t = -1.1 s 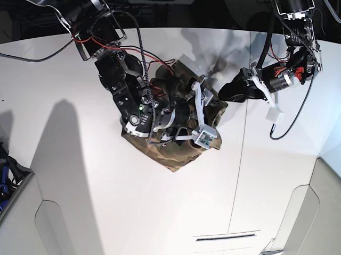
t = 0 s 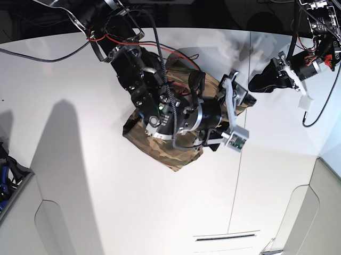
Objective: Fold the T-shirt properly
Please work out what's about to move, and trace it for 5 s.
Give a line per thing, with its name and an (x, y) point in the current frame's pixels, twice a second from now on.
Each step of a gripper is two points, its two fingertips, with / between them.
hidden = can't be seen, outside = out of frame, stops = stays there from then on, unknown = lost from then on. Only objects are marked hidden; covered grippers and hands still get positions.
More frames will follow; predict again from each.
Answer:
camouflage T-shirt: (180, 117) (182, 117) (185, 118) (186, 118) (188, 117) (192, 117) (192, 115) (195, 115) (204, 110) (204, 103) (204, 101)
robot's left gripper: (260, 92)/(252, 89) (253, 110)/(248, 105) (192, 94)/(188, 88) (173, 75)/(168, 71) (191, 90)/(186, 85) (213, 105)/(208, 100) (229, 127)/(224, 123) (231, 94)/(226, 90) (237, 96)/(232, 93) (238, 115)/(233, 113) (234, 124)/(229, 121)
robot's right gripper: (249, 105)/(235, 129) (164, 202)/(164, 202) (161, 204)/(161, 204) (162, 161)/(162, 161) (153, 145)/(153, 145) (162, 110)/(162, 110) (156, 130)/(155, 130) (155, 146)/(155, 146) (174, 121)/(174, 121) (181, 85)/(181, 85) (167, 102)/(167, 102)

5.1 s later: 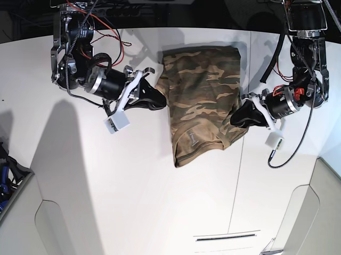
robot's left gripper: (235, 125)/(230, 122) (246, 138)/(231, 132) (250, 135)/(235, 131) (238, 129)/(237, 129) (239, 124)/(230, 119) (225, 116)/(215, 110) (236, 114)/(223, 109) (243, 129)/(229, 122) (260, 85)/(245, 78) (269, 14)/(255, 9) outside
robot's right gripper: (163, 105)/(163, 105) (159, 114)/(159, 114) (159, 112)/(159, 112) (159, 112)/(159, 112) (159, 112)/(159, 112) (157, 112)/(157, 112) (157, 114)/(157, 114) (152, 110)/(152, 110) (122, 84)/(122, 84) (104, 30)/(104, 30) outside

